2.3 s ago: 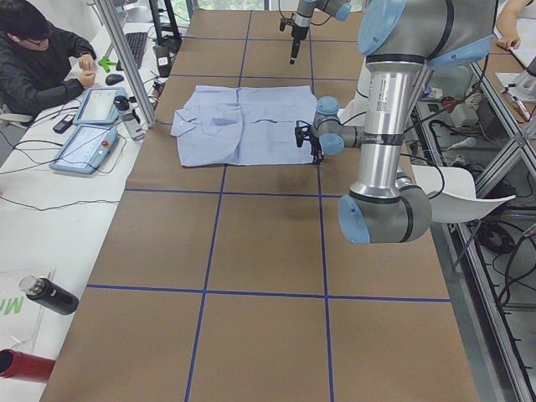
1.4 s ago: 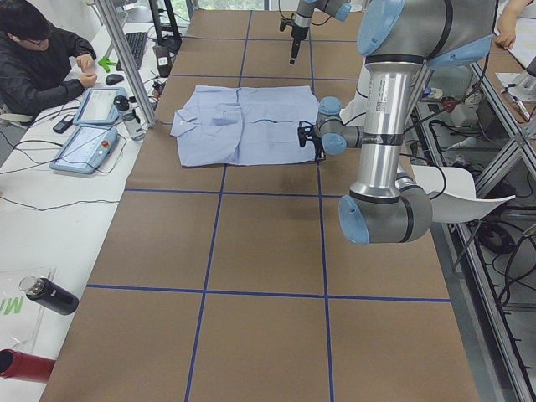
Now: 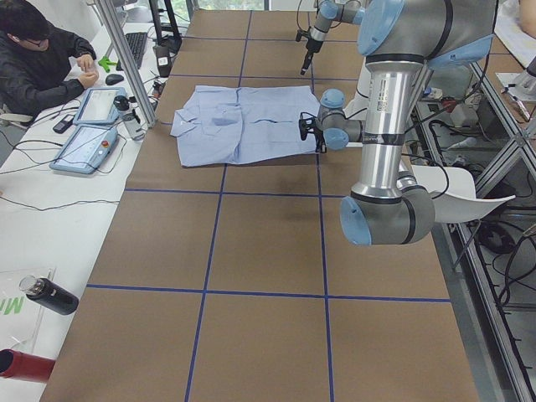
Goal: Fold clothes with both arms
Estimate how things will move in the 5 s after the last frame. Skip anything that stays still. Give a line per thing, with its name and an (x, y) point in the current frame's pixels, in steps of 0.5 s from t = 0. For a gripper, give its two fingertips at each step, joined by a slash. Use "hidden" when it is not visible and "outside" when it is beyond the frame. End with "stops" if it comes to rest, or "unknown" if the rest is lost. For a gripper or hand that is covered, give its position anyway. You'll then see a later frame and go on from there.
robot's right gripper: (301, 74)/(303, 68) (303, 82)/(303, 78) (305, 85)/(305, 81) (306, 86)/(307, 83) stops

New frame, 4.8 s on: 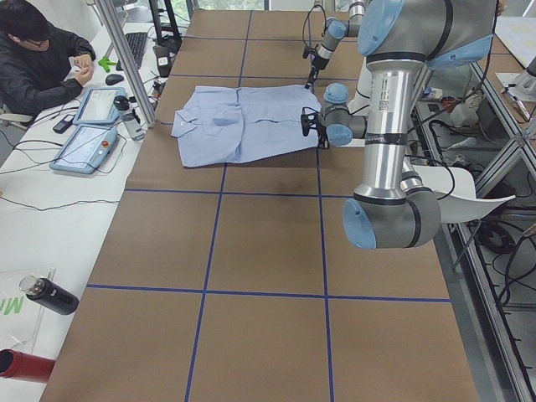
light blue shirt: (244, 123) (249, 122) (254, 123) (259, 126) (261, 128) (255, 128) (250, 128) stops
robot's left gripper: (319, 147)/(319, 147) (320, 142)/(320, 142) (336, 117)/(336, 117) (336, 109)/(336, 109) (295, 116)/(295, 116) (258, 114)/(258, 113) (233, 123)/(233, 123) (221, 137)/(221, 137) (216, 148)/(216, 145) (220, 149)/(223, 135) (244, 160)/(247, 141)
robot's right gripper: (306, 88)/(306, 88) (306, 84)/(307, 84) (316, 65)/(316, 65) (319, 45)/(319, 45) (291, 57)/(292, 57) (263, 53)/(264, 53) (246, 53)/(246, 53) (233, 70)/(233, 70) (227, 79)/(227, 79) (222, 78)/(226, 71) (227, 75)/(231, 66)

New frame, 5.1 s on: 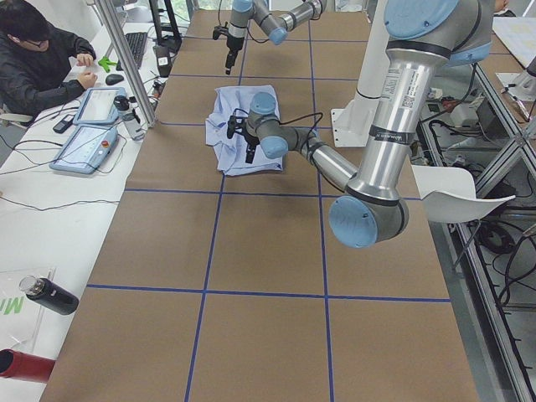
light blue shirt: (247, 130) (247, 130) (247, 130) (247, 130) (247, 130) (245, 134) (238, 136) (228, 136) (223, 138) stops
robot's left gripper: (248, 162)/(251, 144) (274, 169)/(276, 150) (276, 165)/(277, 149) (276, 167)/(277, 153) (279, 164)/(279, 160) (275, 169)/(275, 169) (234, 175)/(234, 174) (188, 168)/(188, 168) (172, 166)/(176, 159) (181, 169)/(191, 152) (186, 168)/(195, 151)
robot's right gripper: (228, 74)/(232, 66) (232, 65)/(234, 57) (232, 64)/(234, 56) (232, 64)/(234, 56) (232, 65)/(234, 56) (232, 65)/(234, 56) (232, 65)/(234, 56) (232, 65)/(234, 57) (234, 69)/(236, 60) (231, 86)/(236, 77) (233, 102)/(236, 92)

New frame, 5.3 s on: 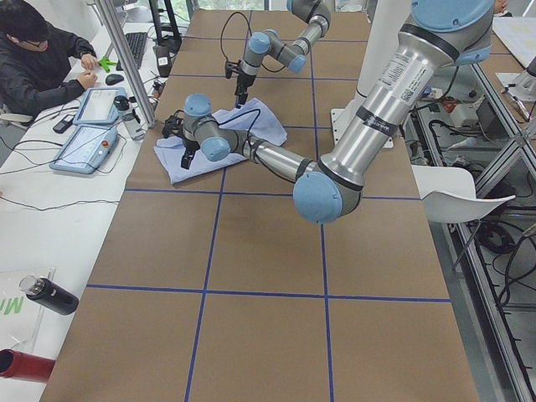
robot's right gripper: (238, 108)/(236, 96) (240, 112)/(234, 97) (241, 114)/(234, 100) (229, 107)/(223, 93) (213, 93)/(208, 79) (222, 96)/(221, 83) (244, 108)/(251, 99) (253, 114)/(262, 107) (252, 115)/(261, 108) (252, 116)/(261, 109) (254, 116)/(259, 112)

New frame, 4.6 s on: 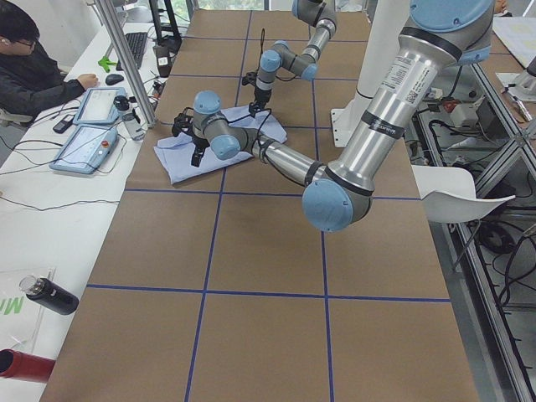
robot's right gripper: (253, 116)/(261, 110) (255, 116)/(258, 114) (256, 112)/(256, 112) (254, 109)/(261, 102) (257, 111)/(264, 105) (260, 114)/(266, 108) (260, 115)/(265, 110) (260, 115)/(263, 112) (261, 113)/(261, 113) (262, 108)/(262, 108) (280, 111)/(280, 110)

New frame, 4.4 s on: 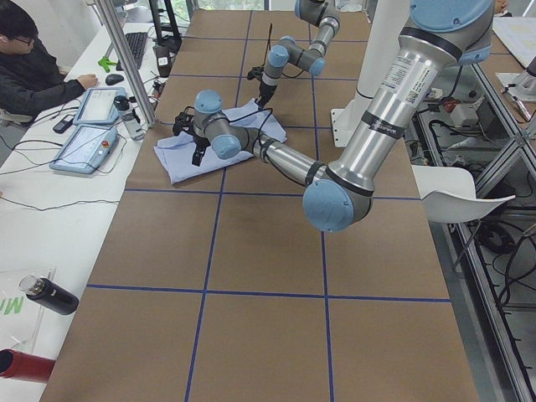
light blue shirt: (222, 140) (228, 140) (234, 141) stops
robot's left gripper: (198, 165)/(206, 147) (201, 161)/(209, 143) (203, 162)/(211, 143) (211, 156)/(218, 137) (244, 142)/(247, 123) (274, 143)/(270, 124) (290, 149)/(283, 132) (298, 153)/(291, 137) (301, 154)/(295, 139) stops
robot's right gripper: (260, 110)/(260, 110) (276, 109)/(276, 109) (286, 113)/(286, 113) (277, 108)/(281, 103) (262, 93)/(267, 83) (261, 88)/(263, 79) stops

